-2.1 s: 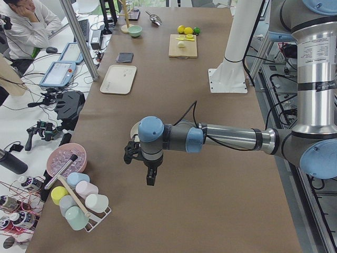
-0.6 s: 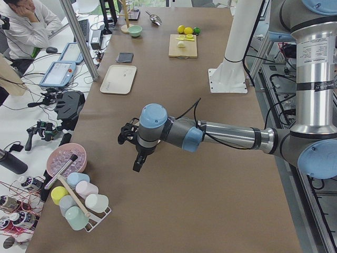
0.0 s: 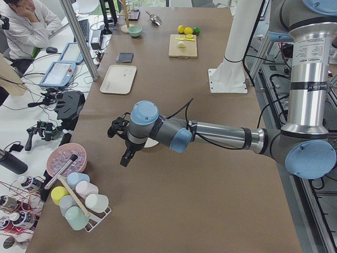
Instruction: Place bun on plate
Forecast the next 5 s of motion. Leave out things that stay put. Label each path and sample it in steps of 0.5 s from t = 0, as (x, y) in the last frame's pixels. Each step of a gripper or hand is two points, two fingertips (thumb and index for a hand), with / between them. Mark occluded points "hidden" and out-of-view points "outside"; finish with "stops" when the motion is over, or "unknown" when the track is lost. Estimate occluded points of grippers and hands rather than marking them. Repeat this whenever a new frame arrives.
round cream plate: (147, 133) (147, 133) (147, 133) (147, 133) (147, 133) (147, 133) (147, 132) (144, 120) (146, 103) (156, 82) (161, 77)
robot's left gripper: (125, 164)/(135, 148) (126, 164)/(136, 149) (135, 156)/(141, 141) (139, 156)/(143, 141) (141, 155)/(145, 141) (144, 154)/(147, 142) (146, 147)/(146, 145) (141, 132)/(142, 131) (147, 106)/(147, 106) (159, 91)/(159, 91) (164, 86)/(164, 86)
robot's right gripper: outside outside (166, 8)/(165, 4) (166, 19)/(165, 15) (166, 22)/(166, 18) stops

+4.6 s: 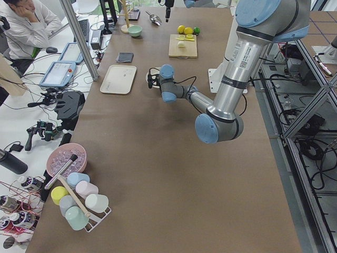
small pale bun: (181, 44) (181, 44) (181, 44) (181, 44) (181, 44) (181, 44) (181, 44) (180, 48) (174, 60) (168, 72) (164, 81)
robot's left gripper: (160, 89)/(160, 89) (165, 86)/(164, 86) (165, 87)/(164, 78) (152, 89)/(152, 77) (133, 108)/(137, 94) (128, 123)/(132, 109) (127, 124)/(132, 110) (128, 124)/(132, 110) (128, 125)/(133, 111) stops
robot's right gripper: (166, 22)/(165, 18) (166, 22)/(166, 18) (166, 23)/(166, 19) (168, 31)/(169, 27) (173, 41)/(174, 36) (179, 47)/(179, 41) (181, 48)/(181, 44) (179, 48)/(179, 47) (172, 58)/(173, 57) (165, 73)/(165, 72) (164, 77)/(166, 72)

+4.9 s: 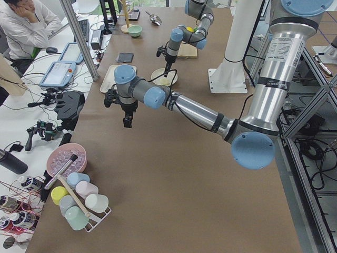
robot's left gripper: (129, 127)/(134, 113) (129, 129)/(133, 114) (127, 150)/(133, 133) (149, 179)/(152, 160) (154, 185)/(157, 166) stops
robot's right gripper: (164, 77)/(166, 73) (163, 76)/(166, 70) (158, 72)/(161, 66) (151, 56)/(154, 50) (148, 28)/(150, 23) (157, 9)/(157, 4) (173, 5)/outside (179, 6)/(178, 1) (178, 5)/(178, 0) stops

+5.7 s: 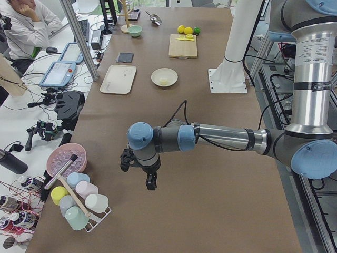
hand on the left: (19, 7)/(21, 4) outside outside outside (15, 13)/(14, 10) (24, 33)/(29, 35) (29, 46)/(37, 51) outside outside outside outside
hand on the right: (28, 4)/(21, 1) (30, 7)/(28, 2) (34, 19)/(32, 17) (38, 32)/(37, 34) (40, 41)/(40, 45) (40, 42)/(39, 46) (40, 42)/(38, 47) outside outside outside outside

